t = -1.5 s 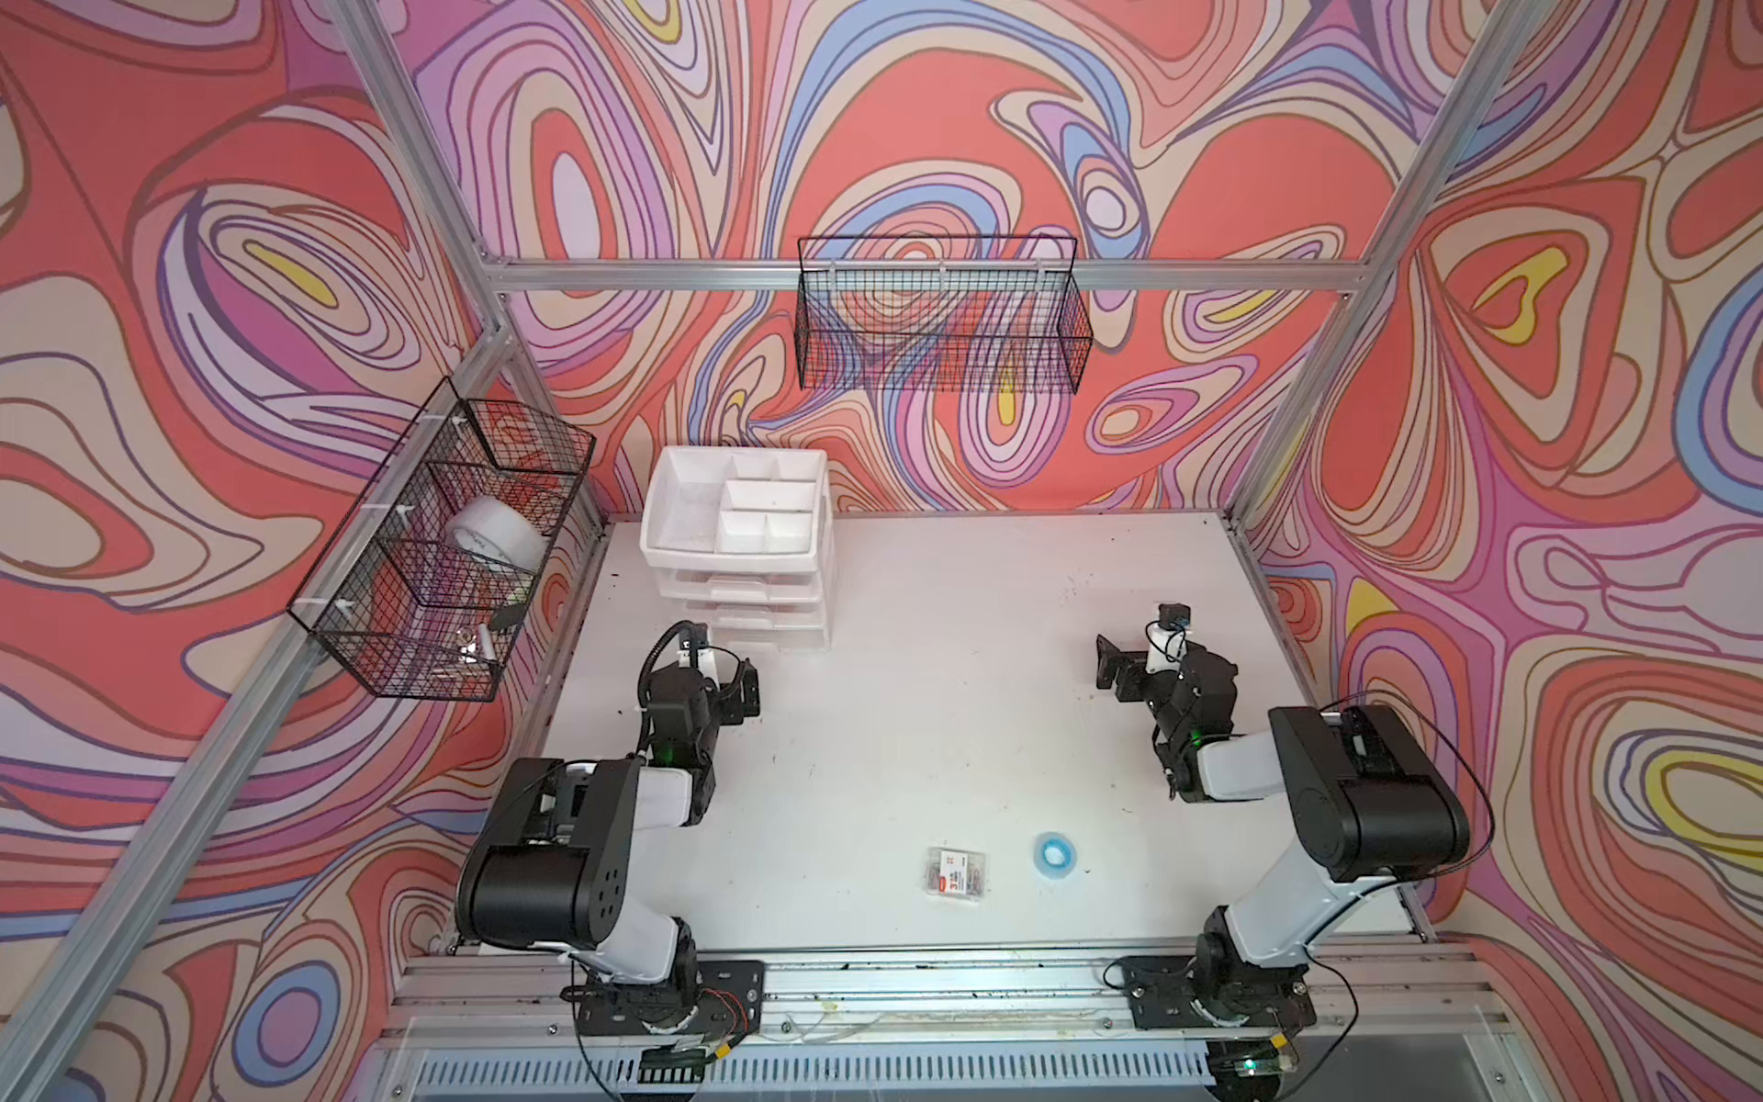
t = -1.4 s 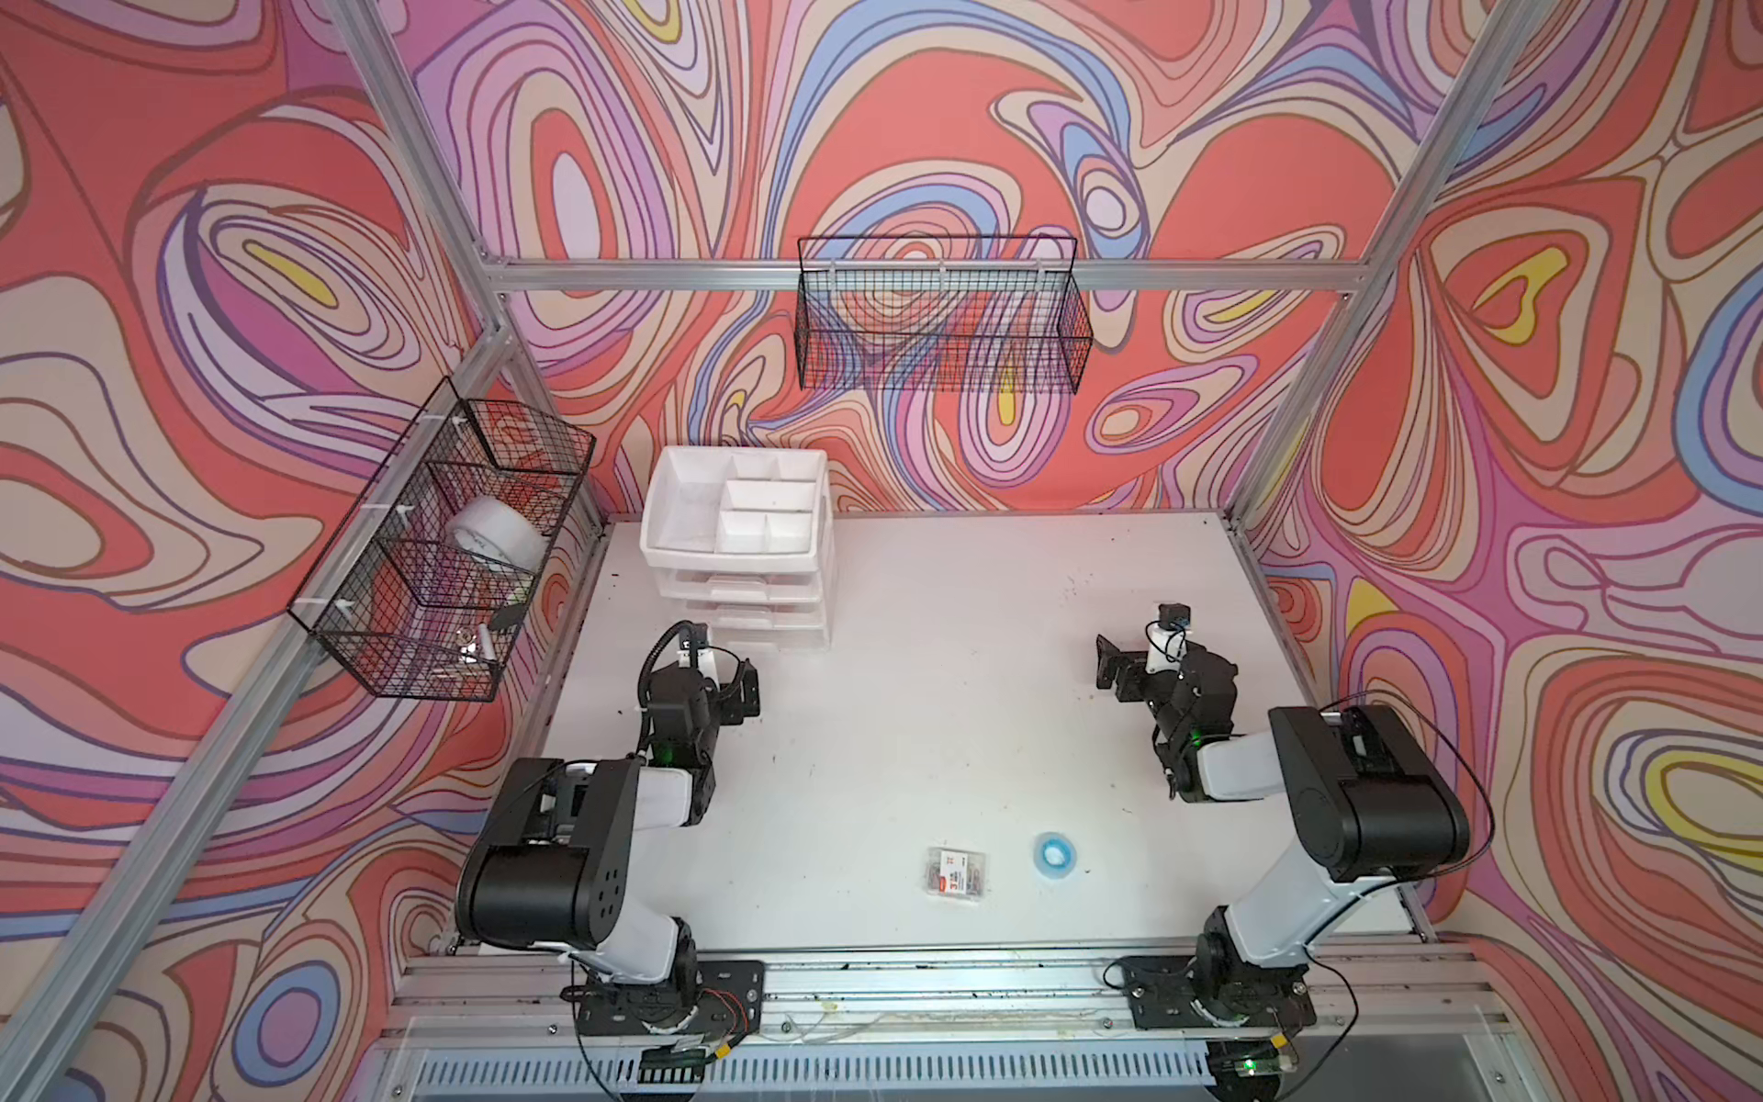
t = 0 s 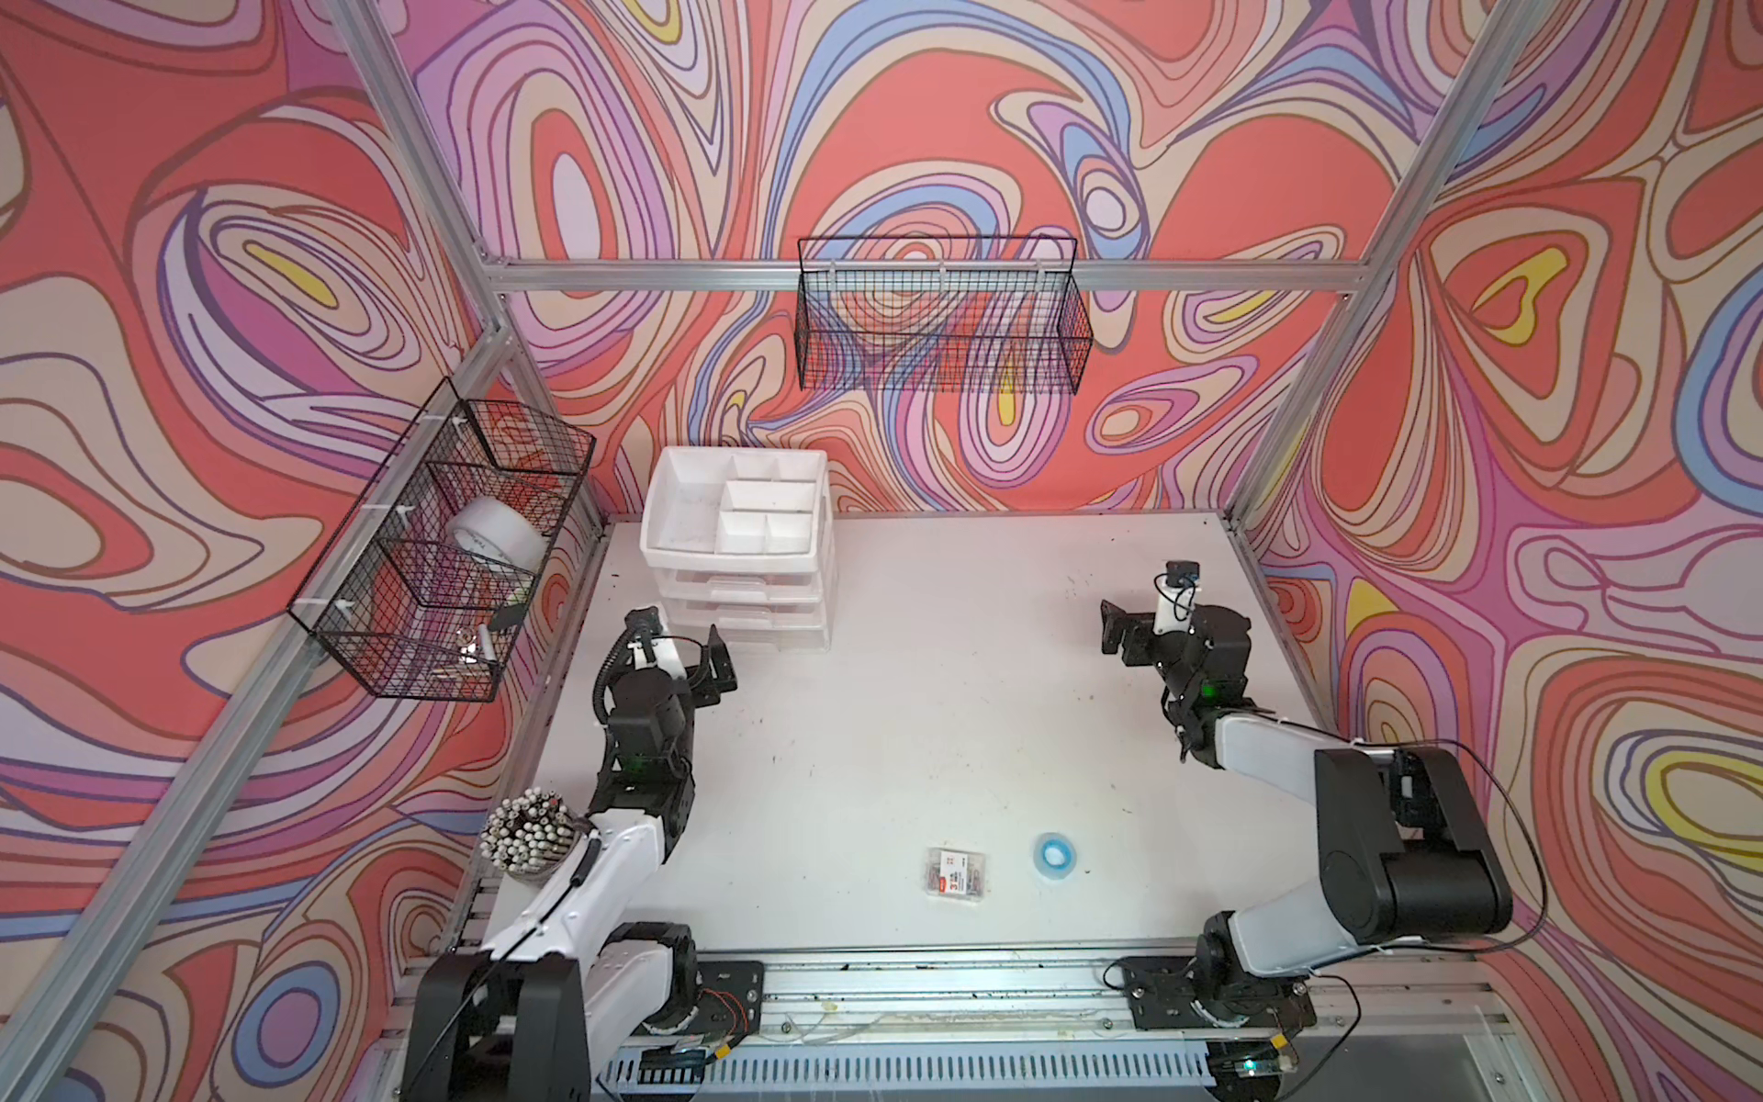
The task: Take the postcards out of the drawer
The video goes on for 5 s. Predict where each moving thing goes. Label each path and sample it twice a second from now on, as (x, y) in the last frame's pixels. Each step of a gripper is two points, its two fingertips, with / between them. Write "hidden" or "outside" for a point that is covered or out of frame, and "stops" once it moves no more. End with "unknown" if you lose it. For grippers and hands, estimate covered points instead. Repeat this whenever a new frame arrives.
white plastic drawer organizer: (741, 543) (741, 543) (741, 543) (741, 543) (741, 543) (744, 545) (761, 558) (789, 582) (818, 606) stops
clear plastic drawer: (741, 545) (741, 545) (741, 545) (741, 545) (741, 545) (744, 548) (762, 559) (793, 578) (824, 598) stops
robot's left gripper: (640, 642)/(712, 629) (600, 570)/(676, 542) (619, 586)/(690, 555) (625, 612)/(695, 583) (631, 618)/(701, 591) (636, 620)/(706, 594) (638, 613)/(709, 589) (651, 608)/(719, 586) (673, 601)/(733, 582) (693, 586)/(740, 573) (708, 567)/(738, 560)
robot's right gripper: (1103, 604)/(1166, 602) (996, 508)/(1051, 502) (861, 508)/(906, 508) (812, 528)/(846, 527) (803, 533)/(828, 532) (804, 532)/(821, 532) (843, 526)/(854, 526) (887, 529)/(895, 525) (892, 538)/(897, 533) (880, 540)/(890, 527) (909, 509)/(936, 494)

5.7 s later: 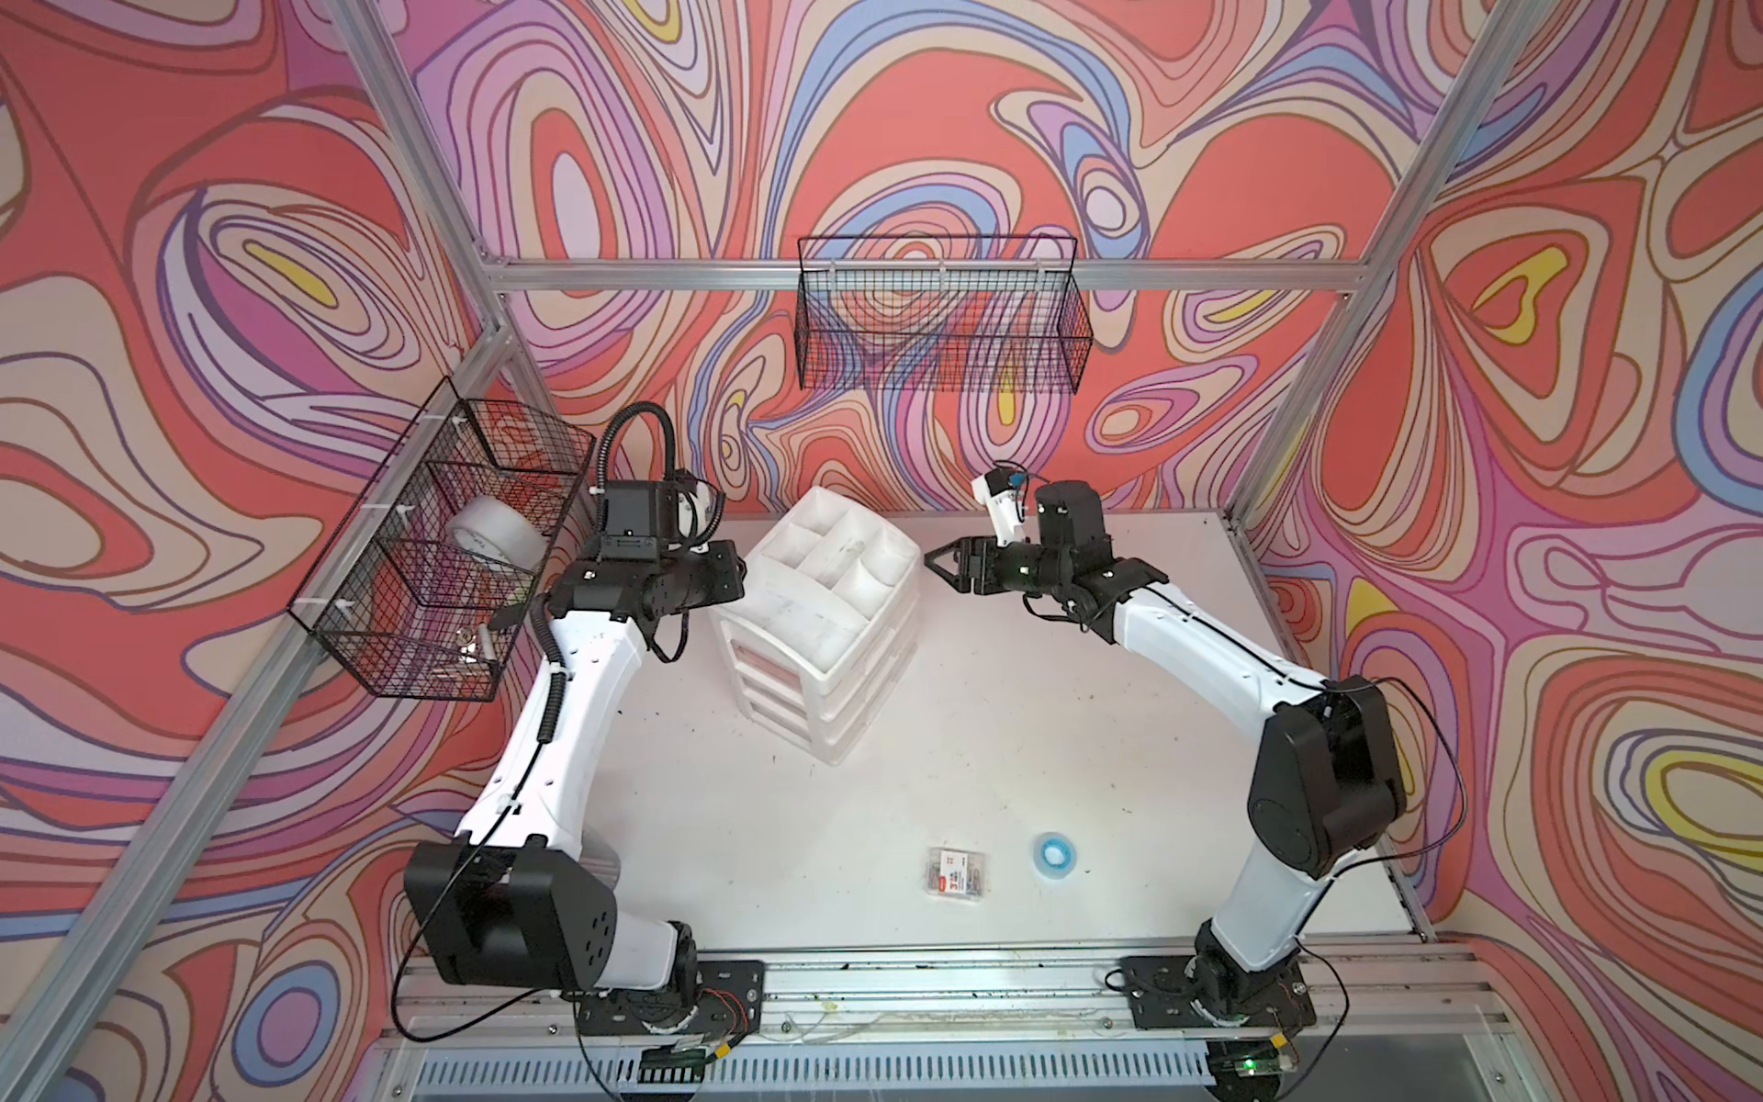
robot's left gripper: (727, 570)/(745, 566) (764, 582)/(774, 581) (770, 606)/(789, 602) (775, 601)/(784, 600) (772, 605)/(778, 604) (748, 620)/(761, 620) (735, 607)/(757, 605) stops
robot's right gripper: (927, 558)/(955, 556) (928, 572)/(955, 572) (946, 582)/(975, 581) (943, 608)/(966, 619) (925, 606)/(945, 622) (894, 612)/(910, 630) (887, 608)/(901, 626) (880, 607)/(891, 626) (868, 613)/(877, 634) stops

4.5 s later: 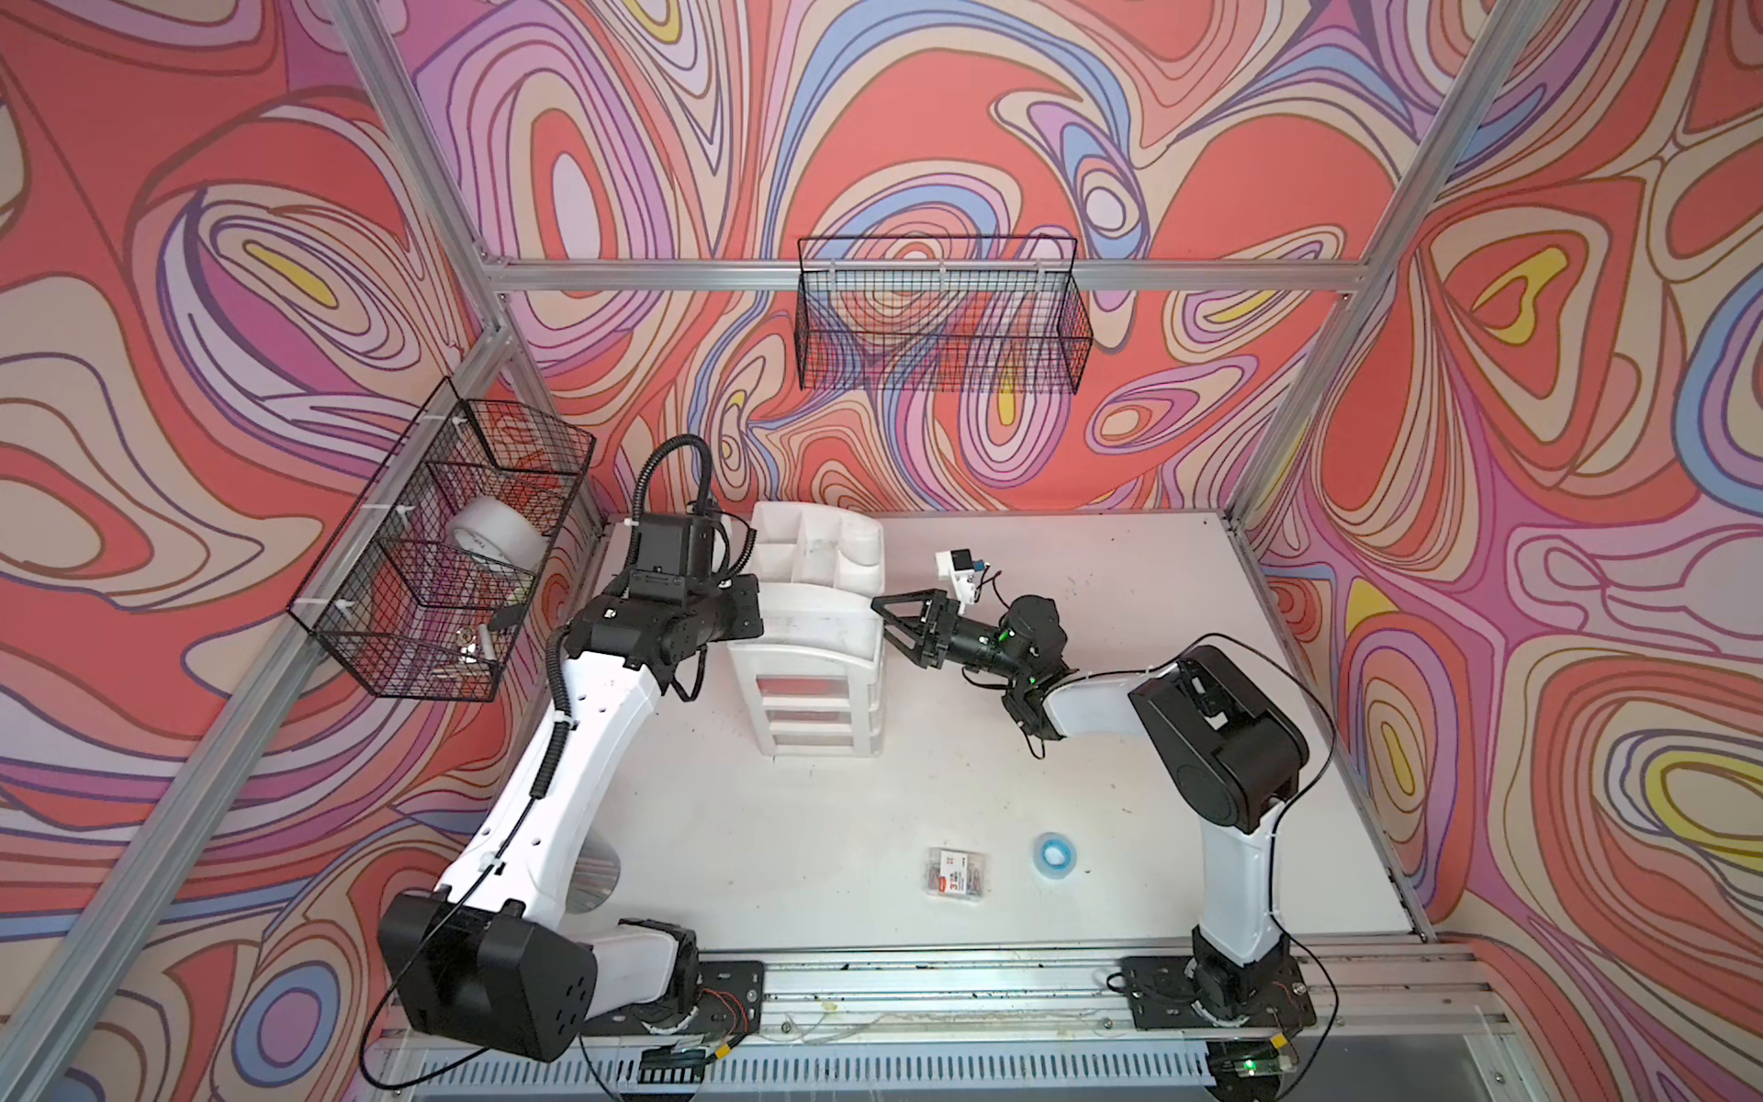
clear plastic drawer: (815, 614) (821, 616) (840, 615) (859, 613) (865, 610) (864, 609) (861, 609) (859, 609) (851, 609) (849, 609) (872, 608)
robot's right gripper: (873, 603)/(873, 623) (879, 605)/(876, 625) (908, 605)/(903, 624) (933, 602)/(928, 619) (918, 584)/(942, 599) (924, 585)/(960, 596) (911, 567)/(941, 569) (906, 595)/(928, 595) (903, 599)/(915, 599) (907, 596)/(913, 596) (917, 595)/(920, 595)

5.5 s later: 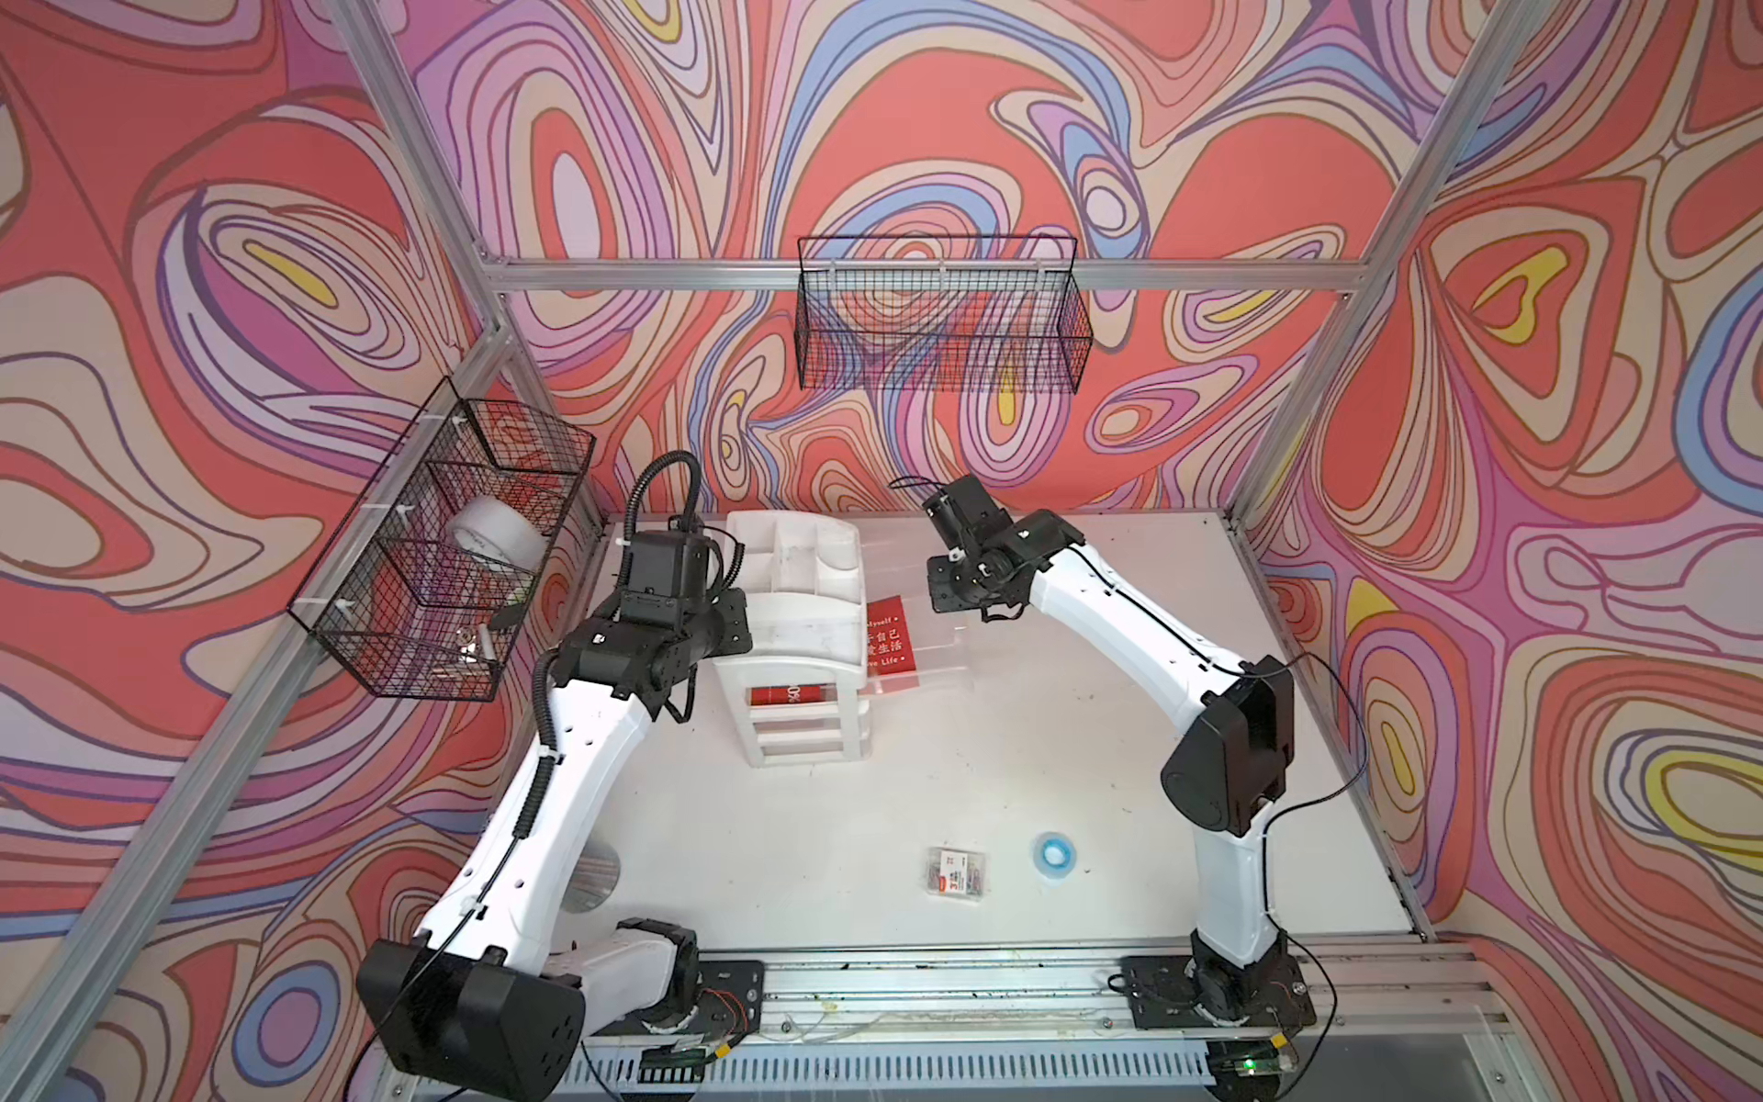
red postcard with lettering: (881, 639) (887, 639) (887, 639) (887, 639) (887, 639) (886, 639) (883, 639) (878, 633) (889, 617) (899, 601) (918, 570)
robot's left gripper: (723, 611)/(729, 611) (723, 612)/(729, 612) (723, 613)/(729, 612) (723, 612)/(729, 611) (723, 612)/(729, 611) (723, 612)/(729, 611) (722, 612)/(727, 611) (722, 612)/(727, 611) (722, 610)/(728, 609) (713, 583)/(735, 580) (714, 555)/(748, 553)
robot's right gripper: (954, 589)/(958, 588) (953, 591)/(962, 590) (946, 579)/(969, 577) (909, 594)/(933, 591) (887, 625)/(916, 620) (880, 636)/(913, 630) (870, 630)/(901, 626) (867, 625)/(890, 622) (872, 626)/(877, 626) (898, 599)/(900, 599) (930, 540)/(931, 540)

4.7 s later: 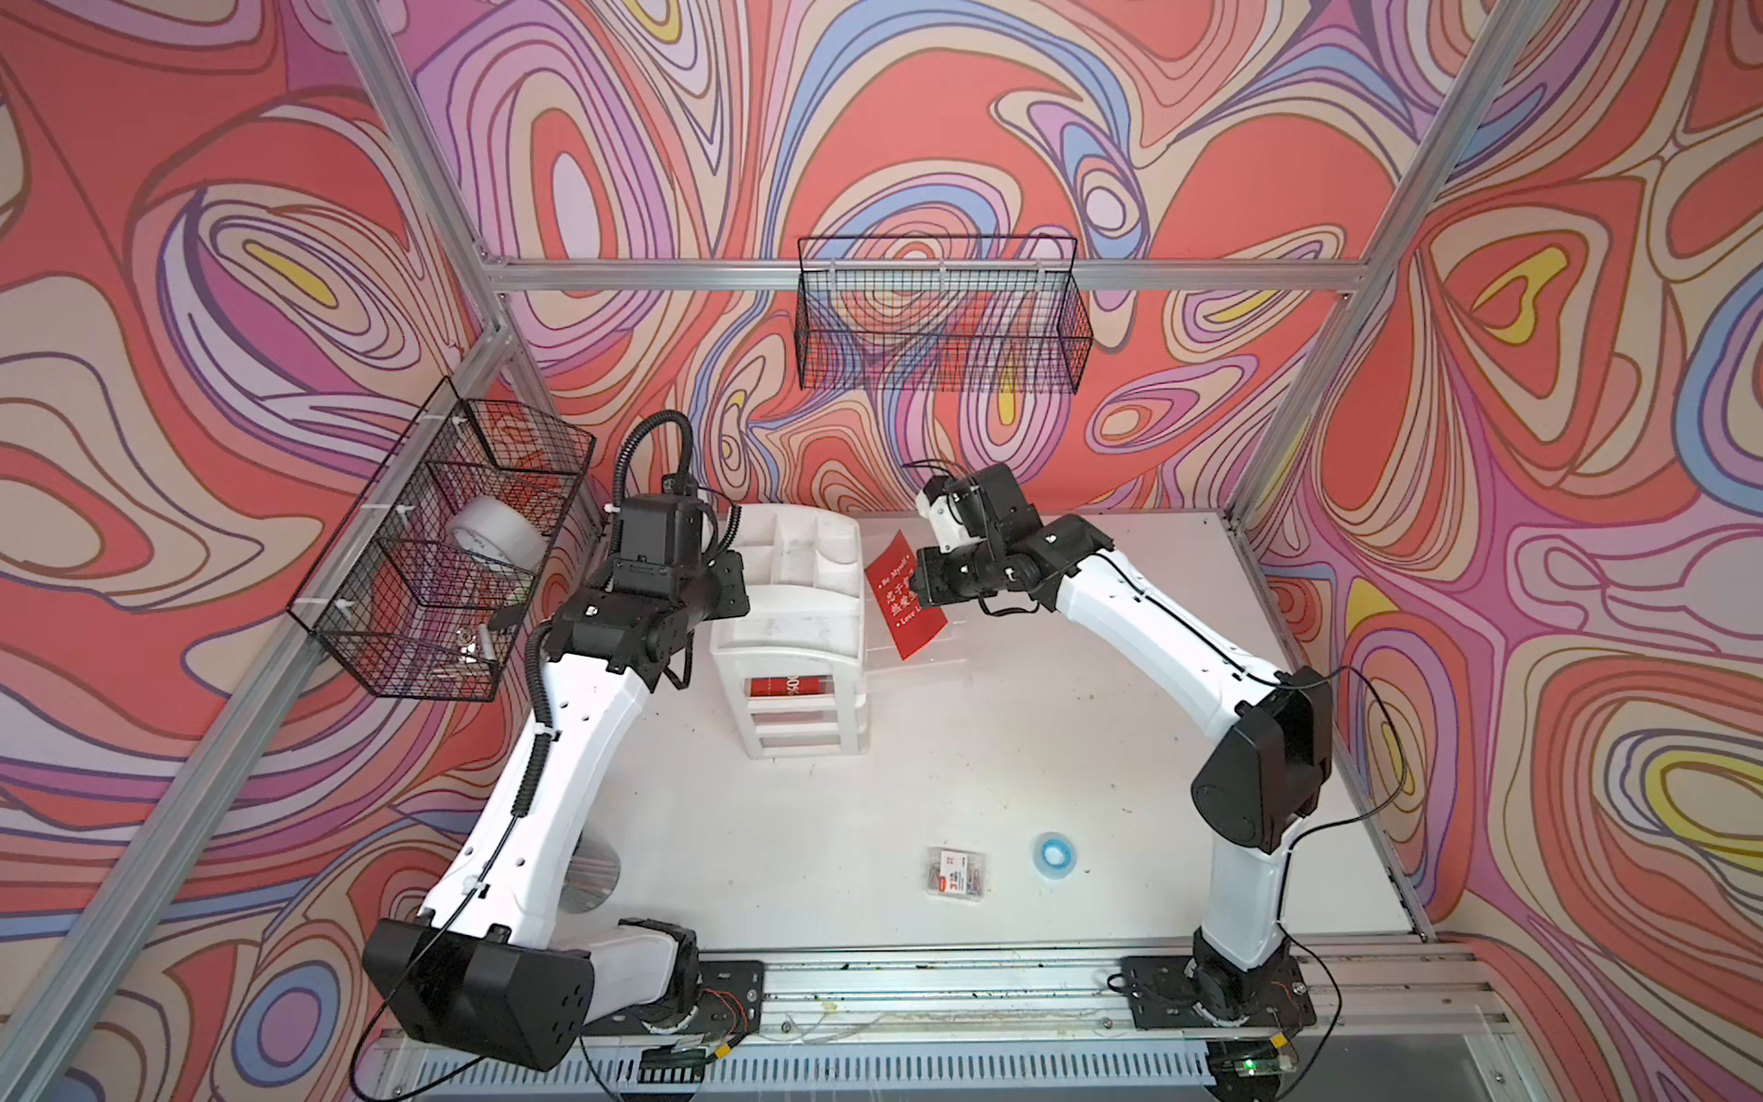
red postcard with lettering: (904, 595) (928, 554) (928, 607) (931, 628) (927, 640) (926, 642) (917, 624) (901, 567) (909, 538) (921, 533) (923, 532)
robot's left gripper: (709, 572)/(736, 568) (742, 557)/(774, 558) (833, 594)/(860, 608) (859, 600)/(880, 619) (891, 618)/(898, 629) (899, 629)/(899, 629) (892, 620)/(892, 620) (868, 564)/(868, 564) (879, 535)/(880, 536) stops
robot's right gripper: (912, 583)/(914, 582) (934, 542)/(934, 542) (937, 593)/(937, 592) (933, 613)/(933, 612) (931, 627)/(931, 626) (933, 631)/(933, 626) (939, 586)/(947, 560) (974, 535)/(996, 521) (961, 528)/(977, 521) (956, 526)/(962, 522) (960, 523)/(960, 522)

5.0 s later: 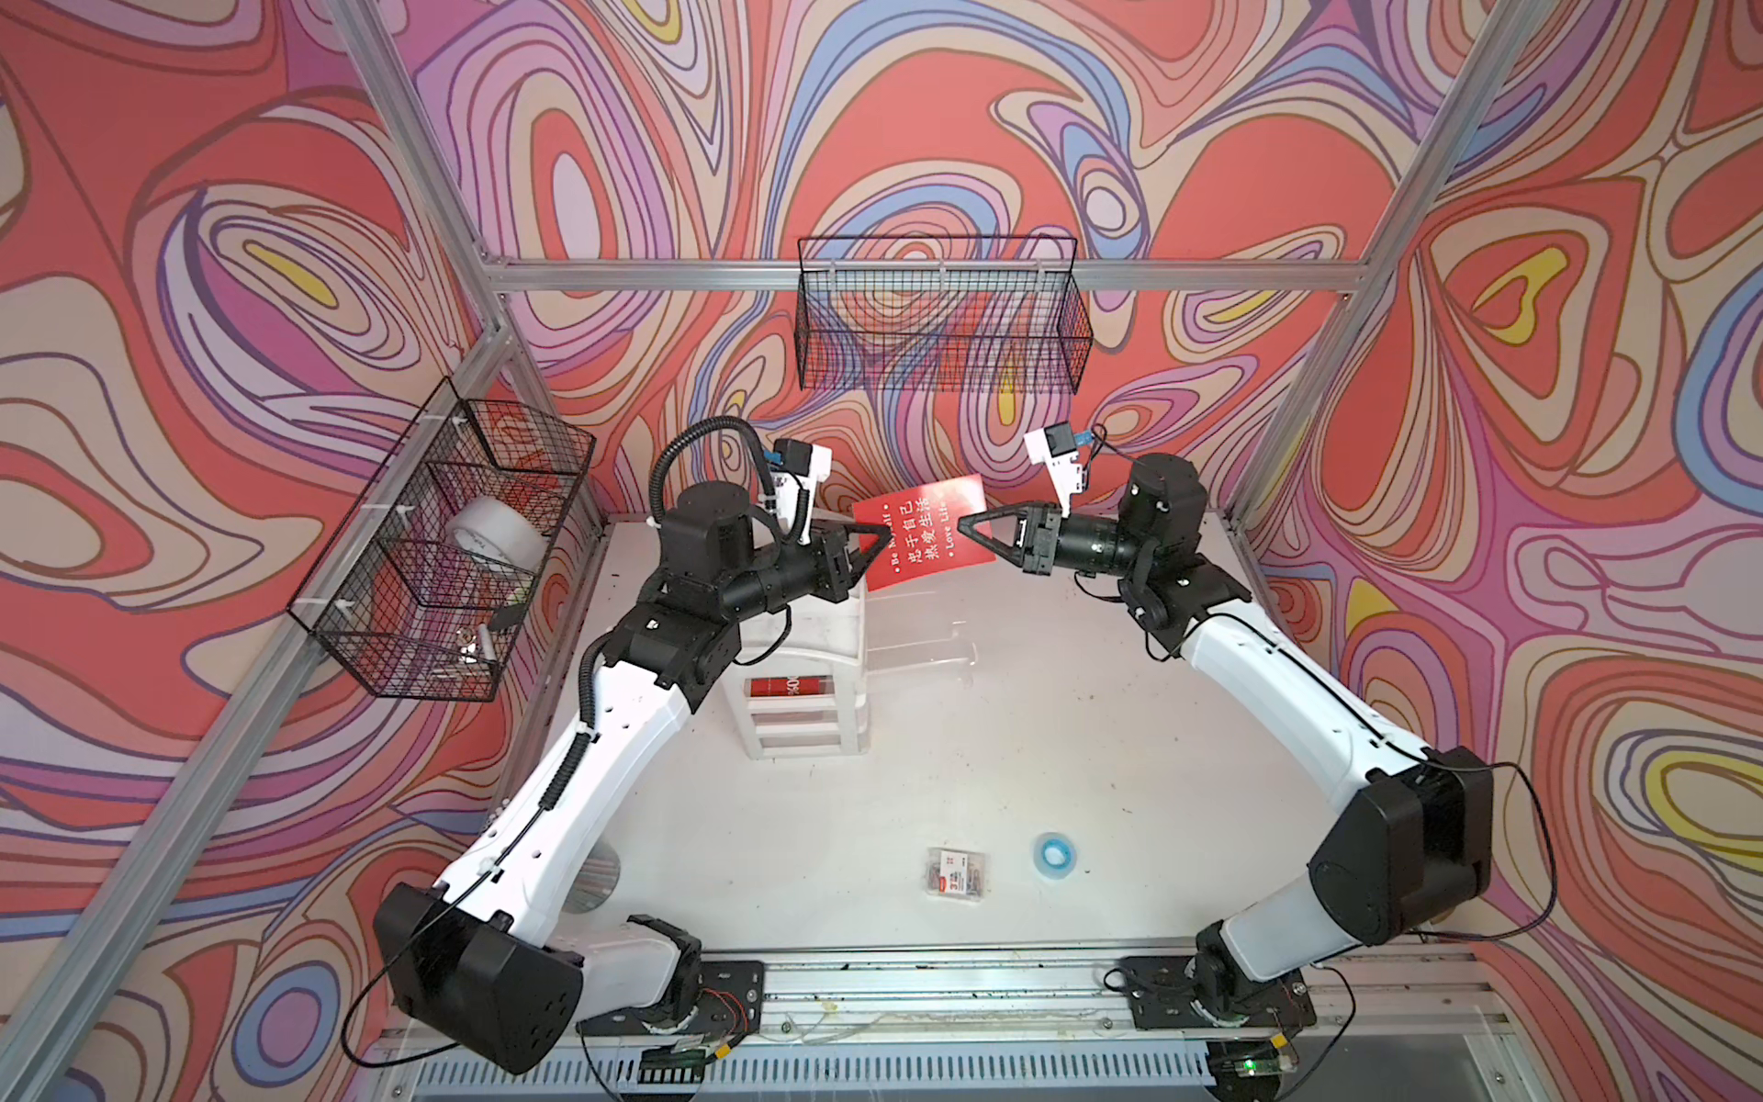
red postcard with lettering: (923, 532) (994, 494) (1032, 522) (1027, 590) (1014, 609) stops
robot's left gripper: (885, 532)/(889, 533) (835, 545)/(854, 546) (750, 566)/(773, 565) (702, 581)/(728, 578) (706, 589)/(732, 586) (705, 590)/(733, 586) (704, 591)/(733, 587) (704, 591)/(733, 588) (706, 605)/(734, 601) (711, 609)/(734, 605) (719, 610)/(732, 608)
robot's right gripper: (960, 523)/(960, 522) (1005, 486)/(1006, 485) (1075, 507)/(1076, 507) (1051, 584)/(1051, 585) (1037, 600)/(1042, 604) (1034, 612)/(1041, 619) (1034, 611)/(1047, 623) (1037, 608)/(1056, 623) (1041, 606)/(1064, 621) (1055, 606)/(1078, 621) (1057, 598)/(1075, 611)

